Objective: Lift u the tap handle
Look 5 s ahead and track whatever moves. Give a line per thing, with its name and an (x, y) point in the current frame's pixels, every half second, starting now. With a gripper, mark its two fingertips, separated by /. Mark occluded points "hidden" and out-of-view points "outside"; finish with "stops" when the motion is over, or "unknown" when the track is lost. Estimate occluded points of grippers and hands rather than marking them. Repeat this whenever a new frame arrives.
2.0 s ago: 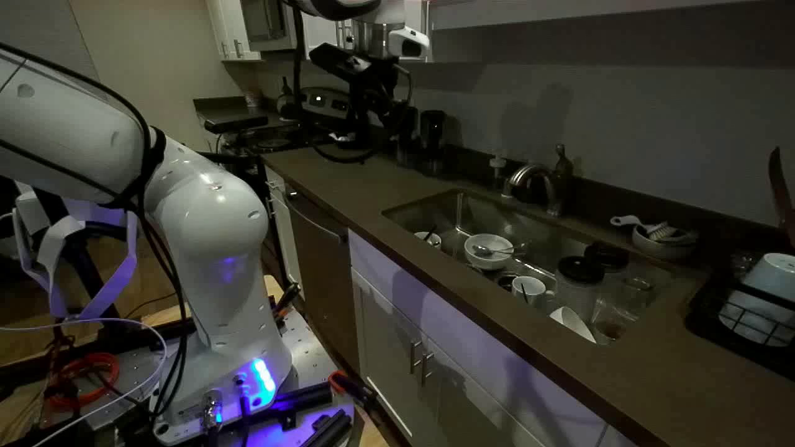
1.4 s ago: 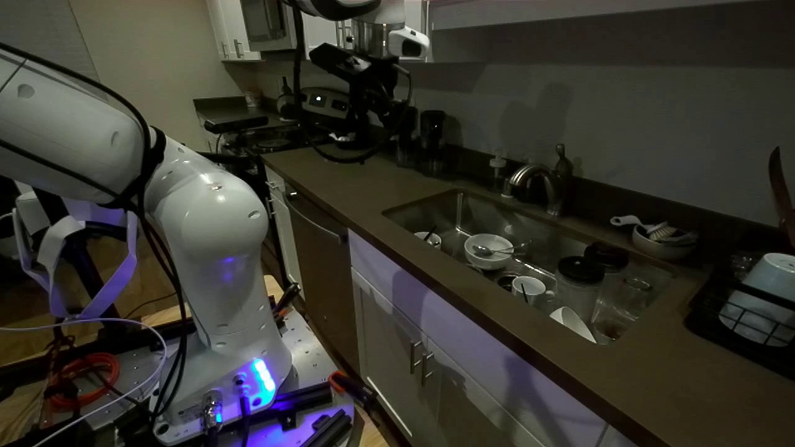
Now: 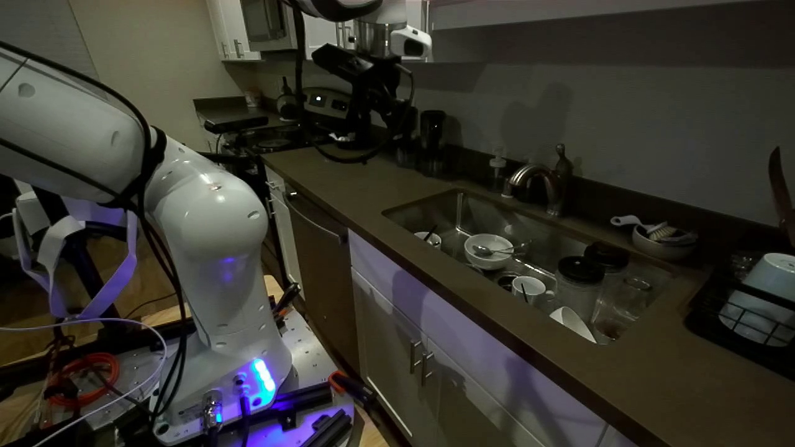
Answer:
gripper: (393, 149)/(368, 133) (433, 140)/(408, 126) (478, 130)/(451, 120) (494, 128)/(467, 119) (498, 131)/(471, 123) (518, 143)/(498, 137) (521, 145)/(515, 143) (504, 153)/(502, 153) (528, 130)/(527, 130) (542, 136)/(541, 136) (543, 148)/(542, 148)

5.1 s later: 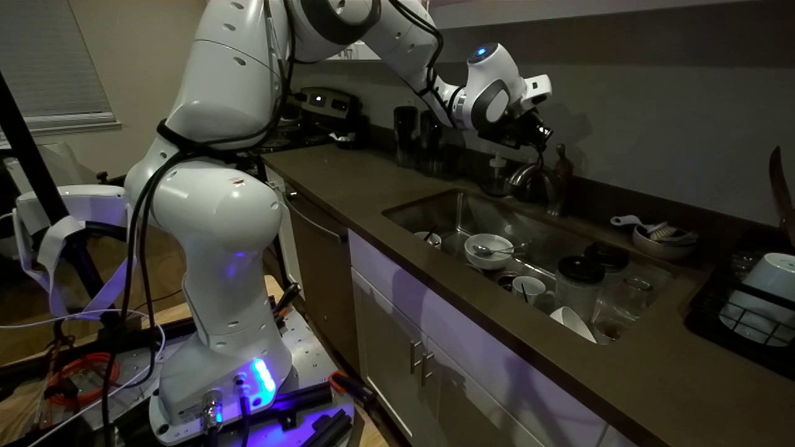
gripper: (543, 149)/(542, 149) (551, 151)/(550, 151) (554, 149)/(553, 149) (555, 154)/(554, 154) (559, 157)/(558, 157) (559, 157)/(559, 156) (560, 155)/(559, 155) (561, 154)/(560, 154) (570, 134)/(569, 133) (579, 114)/(578, 113) (557, 125)/(557, 124)

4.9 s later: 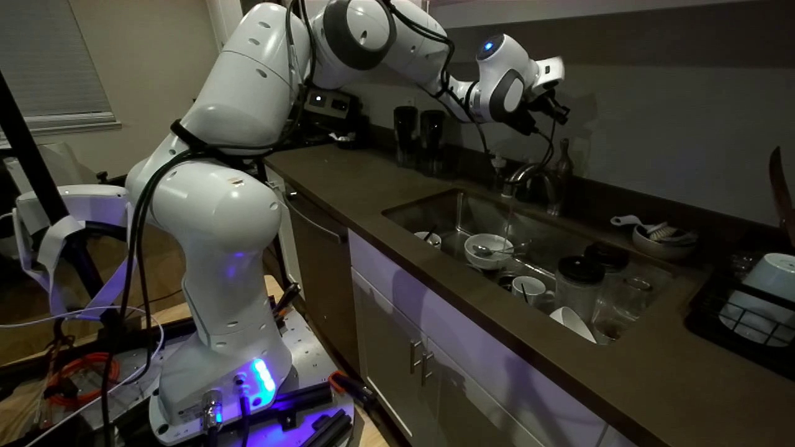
gripper: (565, 122)/(564, 121) (550, 133)/(550, 133) (559, 138)/(558, 137) (551, 141)/(550, 141) (555, 144)/(554, 144) (558, 146)/(558, 145) stops

